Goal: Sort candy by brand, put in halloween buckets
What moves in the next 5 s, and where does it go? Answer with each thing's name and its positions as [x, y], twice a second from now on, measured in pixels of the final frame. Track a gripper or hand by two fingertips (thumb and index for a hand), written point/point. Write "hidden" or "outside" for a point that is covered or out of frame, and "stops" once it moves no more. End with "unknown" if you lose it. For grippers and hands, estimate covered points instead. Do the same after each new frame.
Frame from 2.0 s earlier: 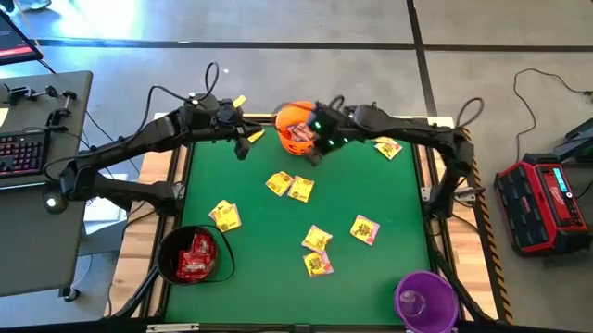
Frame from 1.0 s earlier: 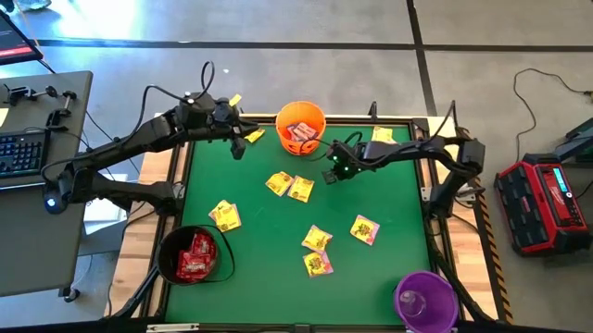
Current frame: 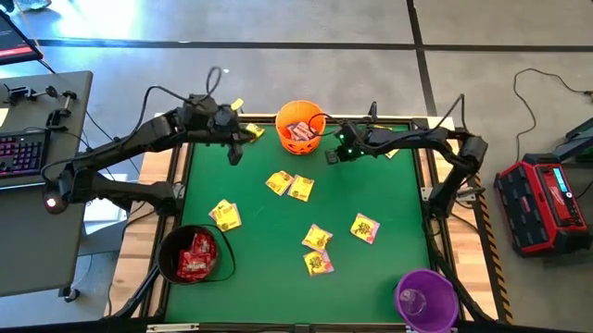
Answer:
purple bucket: [426, 301] [426, 301] [426, 301] [426, 301] [425, 300] [423, 296] [421, 288] [417, 290] [418, 291] [412, 292] [407, 294]
yellow candy packet: [382, 135] [382, 135] [382, 135] hidden [382, 135] hidden hidden hidden hidden hidden [371, 127]
black-gloved hand: outside outside outside outside outside outside [413, 306]/[392, 308] [410, 304]/[388, 307] [410, 306]/[390, 310] [412, 311]/[395, 317] [414, 315]/[399, 324]
robot's left gripper: [256, 134]/[257, 136] [247, 160]/[248, 162] [246, 179]/[246, 179] [248, 180]/[248, 180] [249, 175]/[249, 175] [255, 156]/[255, 156] [252, 145]/[252, 145] stops
robot's right gripper: [338, 156]/[338, 156] [333, 156]/[333, 156] [337, 157]/[337, 157] [342, 154]/[342, 154] [356, 143]/[356, 143] [371, 134]/[383, 136] [374, 135]/[387, 139] [378, 140]/[384, 141] [379, 138]/[379, 138] [373, 134]/[373, 134] [371, 127]/[371, 127]

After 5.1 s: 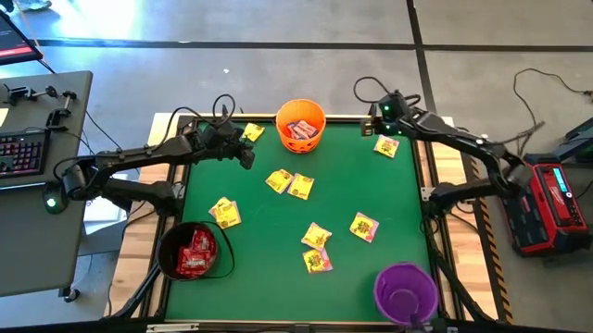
purple bucket: [406, 294] [421, 302] [420, 301] [420, 300] [420, 300] [420, 300] [420, 300] [420, 300] [418, 299] [415, 298] [409, 285]
yellow candy packet: [371, 127] [364, 144] [364, 144] [364, 144] hidden hidden hidden [411, 240] [432, 270] hidden hidden
black-gloved hand: [414, 316]/[400, 326] [425, 323]/[410, 330] outside outside outside outside outside outside outside outside outside
robot's right gripper: [373, 124]/[373, 124] [382, 119]/[382, 119] [359, 142]/[367, 142] [354, 142]/[369, 143] [356, 148]/[367, 149] [357, 149]/[358, 149] [357, 169]/[357, 169] [414, 244]/[414, 244] [428, 287]/[428, 287] [405, 291]/[405, 291] [409, 278]/[409, 278]

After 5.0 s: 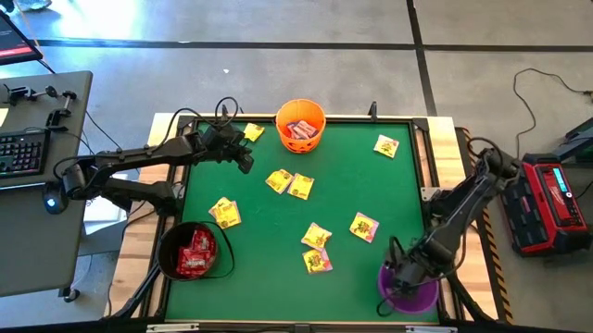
yellow candy packet: [279, 180] [279, 180] [279, 180] [279, 180] [279, 180] [280, 180] [284, 179] [289, 168] [296, 142] [304, 142] [308, 143]
robot's left gripper: [251, 151]/[251, 151] [251, 151]/[251, 151] [255, 154]/[255, 154] [259, 159]/[259, 159] [264, 171]/[267, 174] [270, 177]/[275, 182] [276, 184]/[277, 185] [283, 168]/[284, 168] [289, 147]/[289, 147] [299, 142]/[299, 142] [301, 145]/[301, 145]
robot's right gripper: [409, 278]/[409, 278] [413, 285]/[415, 278] [417, 275]/[418, 268] [362, 204]/[362, 204] [332, 183]/[332, 183] [332, 173]/[332, 173] [330, 170]/[330, 170] [324, 166]/[328, 164] [317, 150]/[321, 149] [312, 137]/[316, 135] [313, 137]/[313, 137]

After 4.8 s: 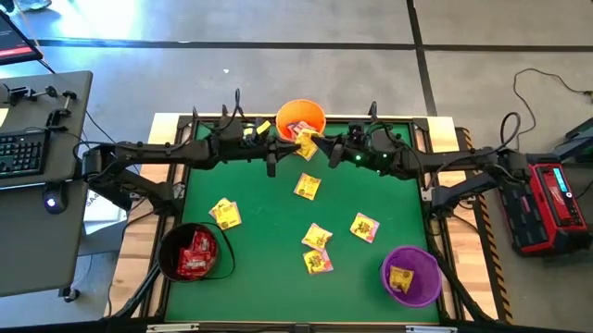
yellow candy packet: [307, 143] [309, 143] [335, 155] [389, 207] [399, 238] [403, 267] [405, 281] [404, 277] [405, 273] stops
robot's left gripper: [300, 145]/[300, 145] [300, 143]/[301, 144] [299, 140]/[301, 146] [297, 148]/[298, 154] [296, 147]/[298, 153] [294, 145]/[296, 151] [291, 138]/[294, 144] [290, 147]/[292, 153] [291, 162]/[291, 163] [290, 164]/[290, 164] [287, 167]/[287, 167]
robot's right gripper: [312, 137]/[313, 136] [314, 136]/[314, 136] [342, 148]/[342, 148] [389, 199]/[389, 199] [414, 233]/[414, 233] [413, 261]/[413, 261] [404, 273]/[404, 273] [412, 266]/[421, 263] [362, 234]/[370, 227] [312, 236]/[317, 227] [315, 238]/[319, 228]

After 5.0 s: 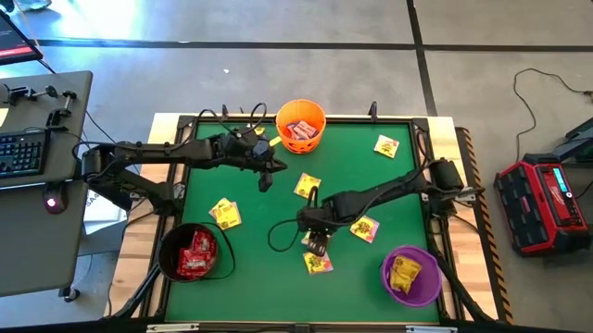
yellow candy packet: [316, 236] [318, 239] [325, 233] [358, 243] [398, 268] [407, 276] [406, 278] [413, 284] stops
robot's left gripper: [287, 167]/[287, 167] [287, 167]/[287, 167] [287, 167]/[287, 167] [287, 168]/[287, 168] [287, 176]/[287, 176] [285, 178]/[285, 178] [273, 183]/[273, 183] [239, 196]/[239, 198] [231, 203]/[234, 213] [232, 202]/[235, 212] [230, 208]/[232, 212]
robot's right gripper: [313, 238]/[317, 229] [325, 244]/[328, 234] [330, 236]/[330, 236] [366, 241]/[366, 241] [421, 277]/[421, 277] [428, 285]/[430, 283] [417, 264]/[424, 256] [369, 221]/[373, 216] [353, 216]/[356, 211] [350, 212]/[353, 207] [350, 212]/[353, 207]

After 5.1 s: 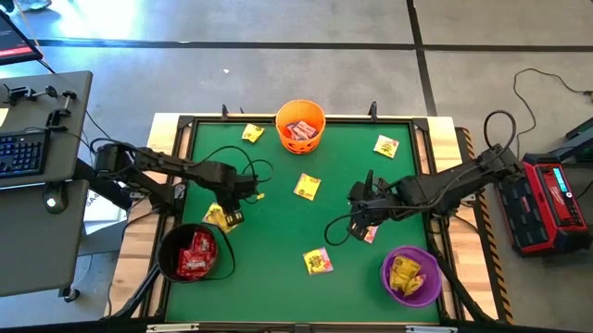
yellow candy packet: [226, 219] [256, 211] [306, 196] [318, 187] [329, 196] [348, 216] [390, 256] [404, 269] hidden hidden [404, 269]
robot's left gripper: [233, 209]/[233, 210] [259, 204]/[259, 204] [310, 180]/[310, 180] [315, 175]/[315, 175] [317, 177]/[317, 177] [317, 174]/[316, 179] [315, 179]/[315, 184] [311, 187]/[312, 192] [303, 189]/[304, 195] [304, 192]/[306, 198] [297, 188]/[302, 198]
robot's right gripper: [350, 212]/[353, 207] [351, 217]/[354, 213] [323, 206]/[330, 200] [316, 191]/[322, 184] [311, 190]/[312, 189] [340, 222]/[340, 221] [404, 268]/[404, 267] [412, 275]/[413, 274] [412, 284]/[414, 282] [407, 284]/[414, 277] [405, 268]/[411, 261]

